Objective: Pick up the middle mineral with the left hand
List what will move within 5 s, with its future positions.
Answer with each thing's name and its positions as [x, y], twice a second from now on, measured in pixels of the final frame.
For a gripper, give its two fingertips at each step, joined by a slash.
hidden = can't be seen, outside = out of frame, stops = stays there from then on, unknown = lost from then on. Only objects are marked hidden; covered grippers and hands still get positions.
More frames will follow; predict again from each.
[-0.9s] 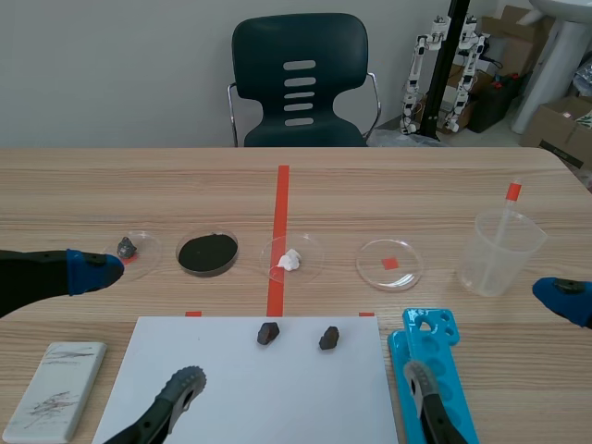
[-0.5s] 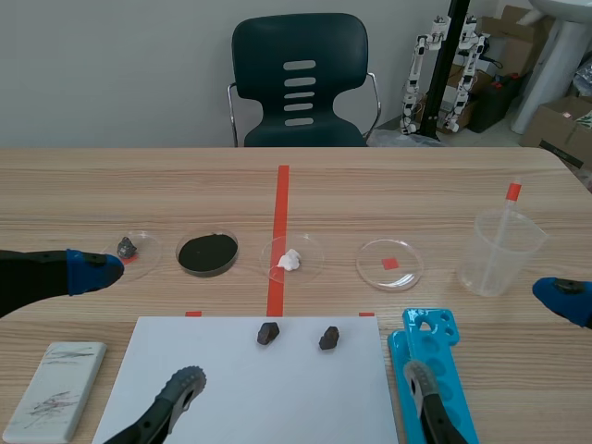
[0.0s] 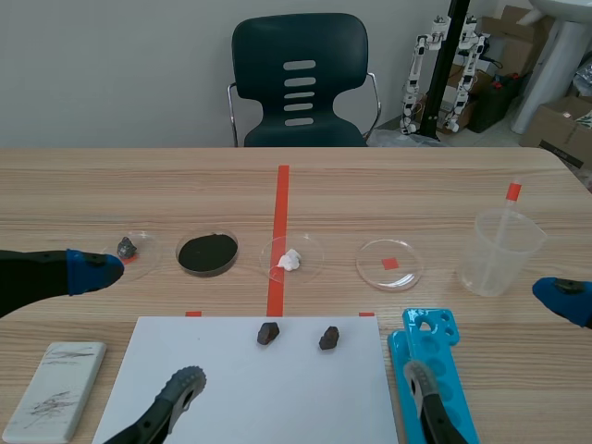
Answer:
dark brown mineral rock: [268, 333] [268, 333] [268, 333] [268, 333] [268, 333] hidden hidden hidden hidden hidden [212, 247]
robot's left gripper: [118, 286]/[184, 375] [118, 286]/[184, 375] [193, 246]/[256, 312] [201, 282]/[257, 295] [216, 291]/[272, 298] [236, 308]/[292, 318] [249, 321]/[287, 329] [257, 324]/[275, 328] [256, 330]/[270, 334] [259, 314]/[269, 316] [205, 258]/[217, 261]

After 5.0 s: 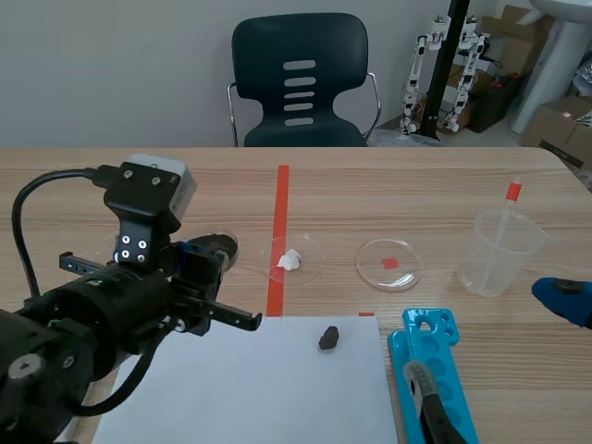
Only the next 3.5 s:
dark brown mineral rock: [212, 247] [151, 264] [91, 299] [82, 299] stops
robot's left gripper: [205, 258]/[217, 261] [143, 268]/[157, 276] [82, 304]/[96, 314] [70, 303]/[84, 313] stops

